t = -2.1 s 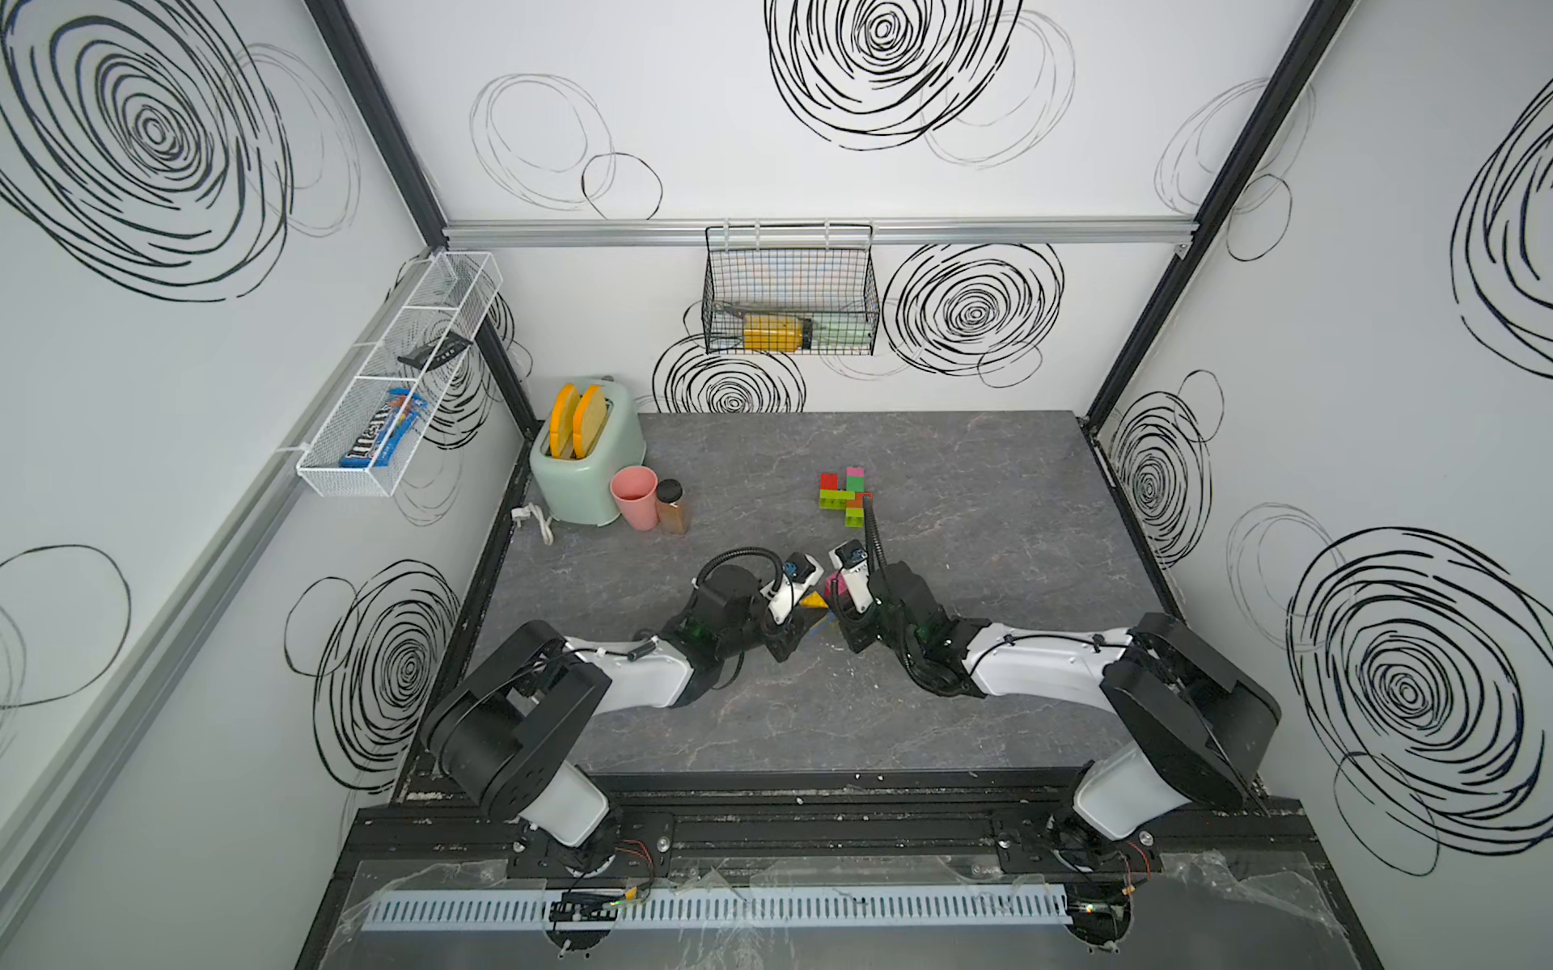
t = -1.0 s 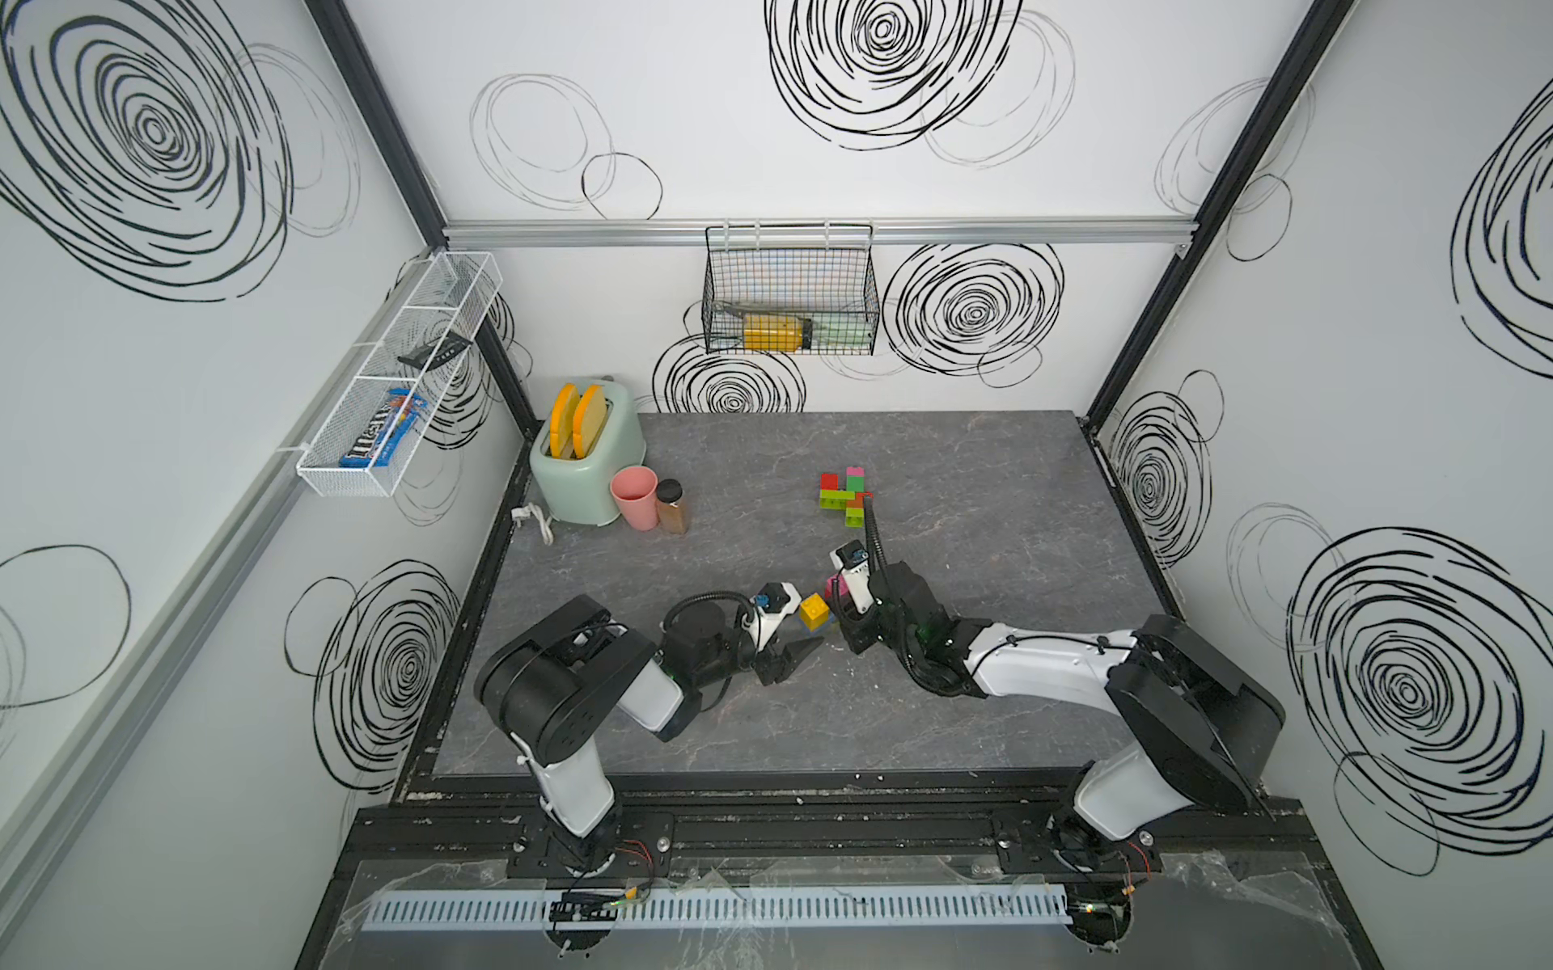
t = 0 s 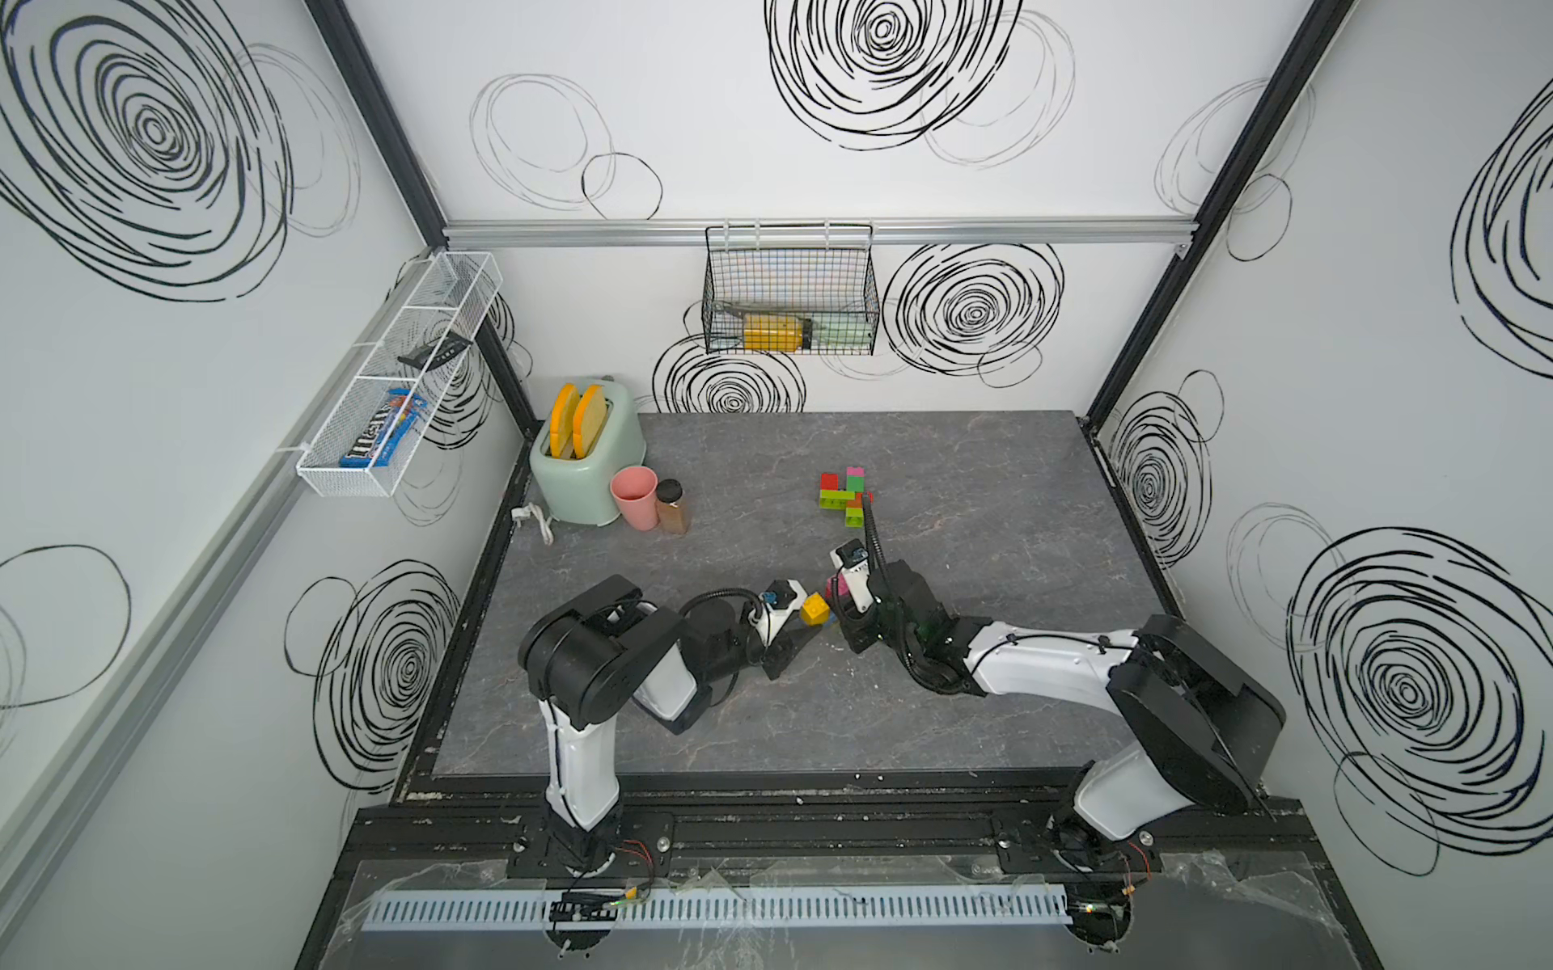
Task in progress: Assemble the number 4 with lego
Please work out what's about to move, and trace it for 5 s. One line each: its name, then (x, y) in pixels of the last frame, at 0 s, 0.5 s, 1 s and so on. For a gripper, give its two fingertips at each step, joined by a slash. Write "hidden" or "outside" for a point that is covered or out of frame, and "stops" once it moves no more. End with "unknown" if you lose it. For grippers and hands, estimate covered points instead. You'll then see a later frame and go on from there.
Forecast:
yellow and blue lego piece: (818, 614) (820, 616) (820, 618) (814, 599) (808, 550) (781, 509) (779, 497) (774, 487) (771, 487) (770, 503) (774, 565)
pink, red and green lego stack: (847, 606) (847, 606) (849, 611) (839, 585) (830, 536) (793, 502) (786, 495) (785, 487) (784, 489) (784, 504) (793, 563)
left gripper: (803, 604)/(815, 630) (806, 604)/(815, 630) (806, 606)/(818, 633) (798, 593)/(813, 613) (791, 548)/(808, 567) (772, 502)/(786, 521) (769, 485)/(781, 502) (763, 476)/(775, 491) (758, 477)/(770, 492) (753, 492)/(767, 508) (755, 550)/(769, 572)
right gripper: (832, 604)/(857, 589) (835, 604)/(857, 589) (835, 618)/(859, 597) (905, 596)/(911, 560) (949, 580)/(944, 536) (941, 584)/(932, 546) (941, 587)/(932, 546) (941, 588)/(930, 547) (941, 590)/(929, 549) (939, 591)/(927, 552) (941, 604)/(927, 565)

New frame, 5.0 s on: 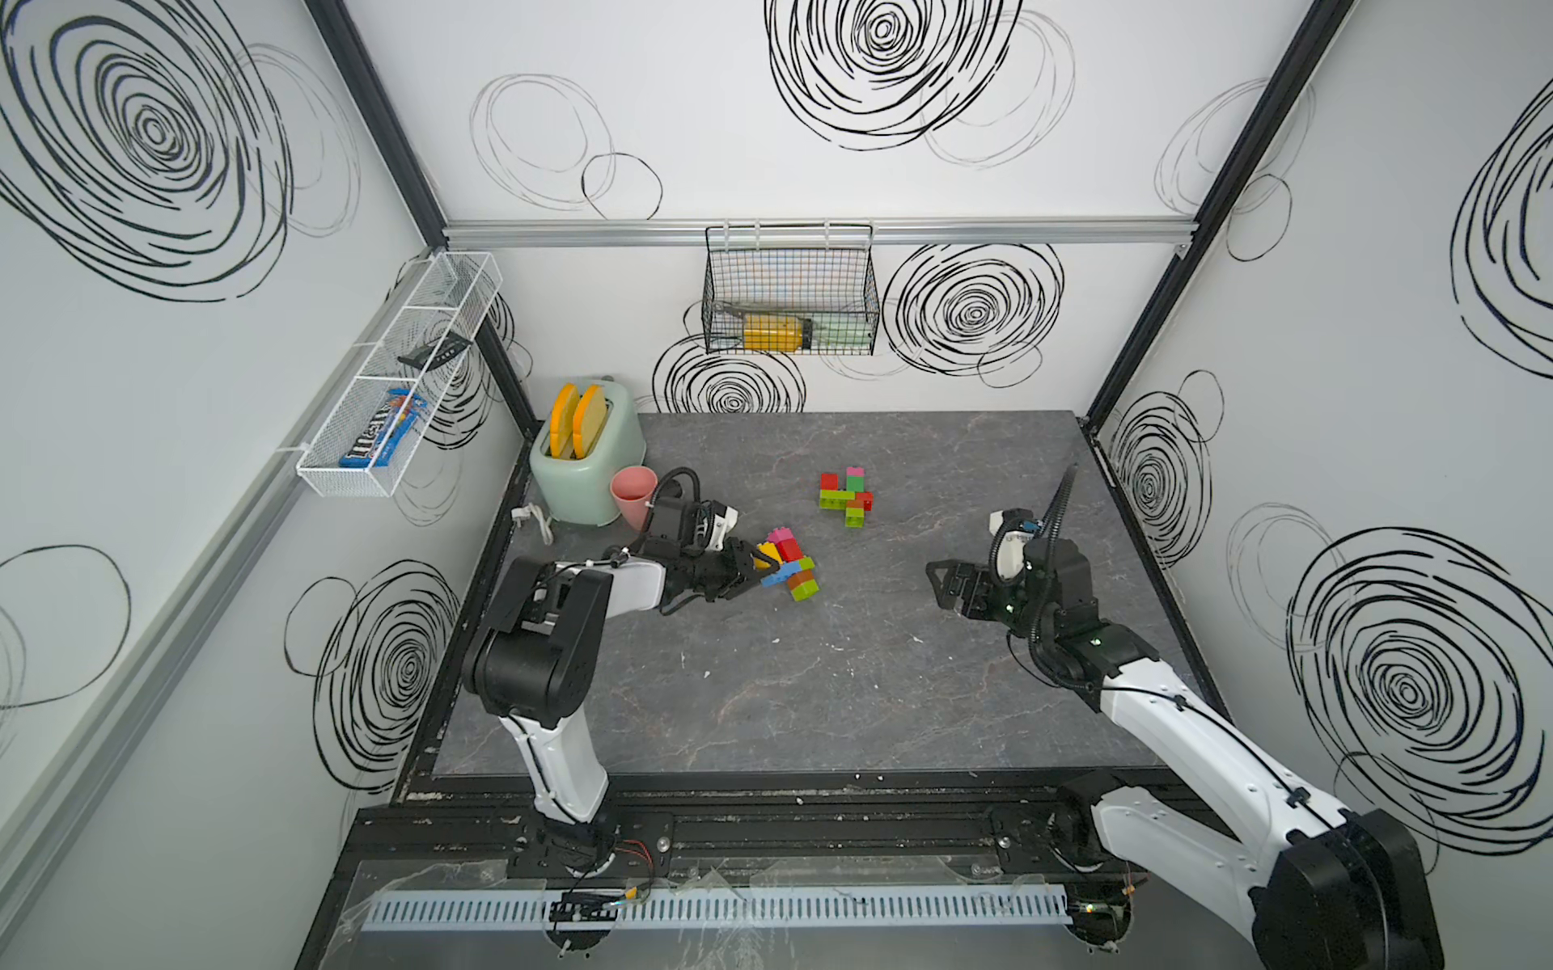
yellow and blue lego piece: (774, 565) (764, 555) (756, 555) (751, 554) (750, 550) (751, 544) (748, 535) stops
pink, red and green lego stack: (793, 563) (781, 553) (776, 550) (772, 550) (769, 550) (769, 550) hidden hidden (769, 533) stops
left gripper: (755, 550)/(769, 572) (742, 546)/(757, 567) (732, 548)/(747, 570) (729, 543)/(742, 566) (735, 533)/(745, 554) (758, 533)/(769, 560) (766, 533)/(781, 559) (774, 533)/(793, 558) (737, 534)/(757, 563) (631, 528)/(664, 557) (593, 555)/(626, 577)
right gripper: (941, 604)/(927, 565) (941, 604)/(927, 565) (941, 604)/(927, 565) (938, 607)/(925, 568) (937, 609)/(923, 570) (938, 608)/(926, 569) (942, 606)/(930, 567) (946, 604)/(934, 565) (968, 575)/(969, 536) (1022, 577)/(1038, 542) (1014, 582)/(1030, 548)

